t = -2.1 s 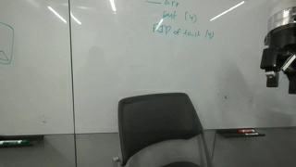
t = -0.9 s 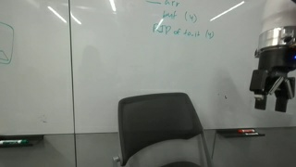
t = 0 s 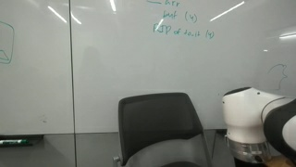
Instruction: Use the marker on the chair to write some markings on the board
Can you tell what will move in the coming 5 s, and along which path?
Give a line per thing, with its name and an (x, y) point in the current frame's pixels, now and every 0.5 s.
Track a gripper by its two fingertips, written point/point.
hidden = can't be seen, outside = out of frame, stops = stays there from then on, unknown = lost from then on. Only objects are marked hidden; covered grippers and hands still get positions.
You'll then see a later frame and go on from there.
gripper: outside outside outside outside outside outside outside outside (236, 133)/(234, 136) (235, 116)/(232, 118) (227, 105)/(224, 107)

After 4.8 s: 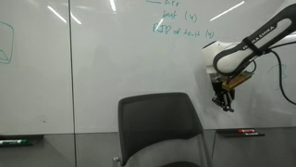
purple whiteboard marker: (226, 107) (222, 101) (223, 99) (225, 98) (233, 103) (229, 106) (227, 106) (228, 100) (232, 108) (231, 118) (226, 118)
gripper: (229, 109)/(227, 111) (225, 102)/(222, 104) (223, 101)/(220, 103) (231, 100)/(228, 102) (241, 103)/(238, 105) (234, 108)/(231, 110) (230, 107)/(227, 108) (230, 100)/(227, 102) (235, 109)/(233, 111) (235, 121)/(233, 123) (227, 116)/(224, 118)

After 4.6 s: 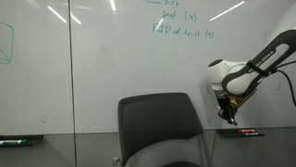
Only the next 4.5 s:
purple whiteboard marker: (231, 120) (225, 117) (220, 114) (219, 113) (222, 113) (225, 113) (233, 115) (240, 126) hidden hidden
gripper: (233, 121)/(231, 123) (225, 114)/(223, 116) (220, 114)/(218, 116) (220, 112)/(217, 114) (225, 114)/(222, 115) (229, 114)/(226, 115) (236, 114)/(234, 117) (245, 133)/(243, 136) outside outside

